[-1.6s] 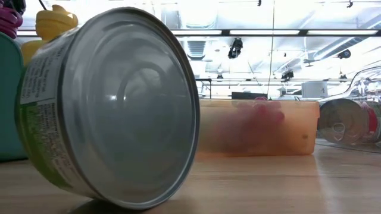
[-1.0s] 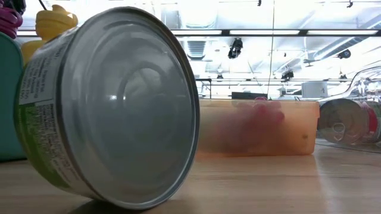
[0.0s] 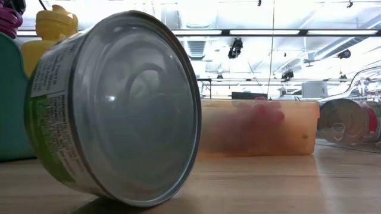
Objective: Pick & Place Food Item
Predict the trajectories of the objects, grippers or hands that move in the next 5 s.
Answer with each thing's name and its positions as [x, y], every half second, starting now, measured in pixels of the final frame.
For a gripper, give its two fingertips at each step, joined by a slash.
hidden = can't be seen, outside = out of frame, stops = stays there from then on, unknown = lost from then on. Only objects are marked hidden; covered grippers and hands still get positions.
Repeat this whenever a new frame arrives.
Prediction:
short tin can with green label: [113, 109] [111, 108] [108, 108] [114, 108] [119, 105] [119, 87] [162, 0] [276, 0] [340, 12] [359, 57] [365, 93]
robot's right gripper: outside [181, 50]/[93, 37] [188, 93]/[108, 76] [145, 79]/[114, 73] [141, 79]/[116, 77] [139, 57]/[115, 59] outside outside outside/[323, 4] [361, 52]/[354, 58] [368, 106]/[363, 109]

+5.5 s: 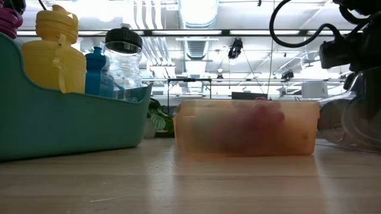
robot's right gripper: [368, 119]/[364, 122] [370, 119]/[368, 125] [360, 95]/[360, 104] [319, 48]/[320, 59] outside outside [291, 5]/[286, 24] [318, 16]/[307, 36] [329, 47]/[311, 66] stops

